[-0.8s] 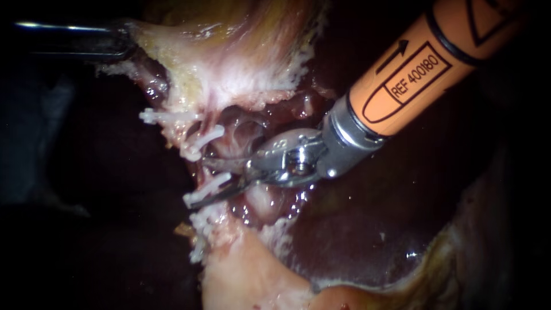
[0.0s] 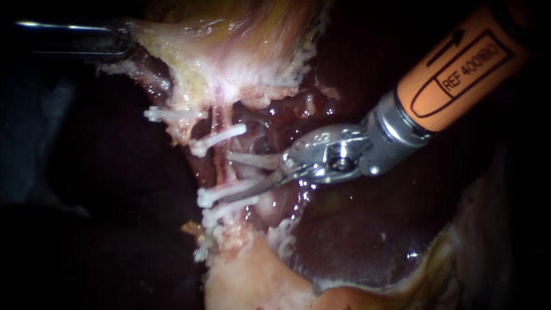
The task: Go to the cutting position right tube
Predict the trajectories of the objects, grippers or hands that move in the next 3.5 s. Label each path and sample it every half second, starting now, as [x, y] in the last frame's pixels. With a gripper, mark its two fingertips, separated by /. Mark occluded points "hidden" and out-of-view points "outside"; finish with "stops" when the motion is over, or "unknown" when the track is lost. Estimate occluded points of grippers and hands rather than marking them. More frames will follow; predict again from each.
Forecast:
right gripper: [210, 205]/[227, 156] [214, 199]/[231, 155] [218, 193]/[235, 154] [221, 187]/[239, 152] [200, 194]/[209, 157] [179, 201]/[179, 162] [169, 204]/[164, 163] [167, 205]/[161, 162]

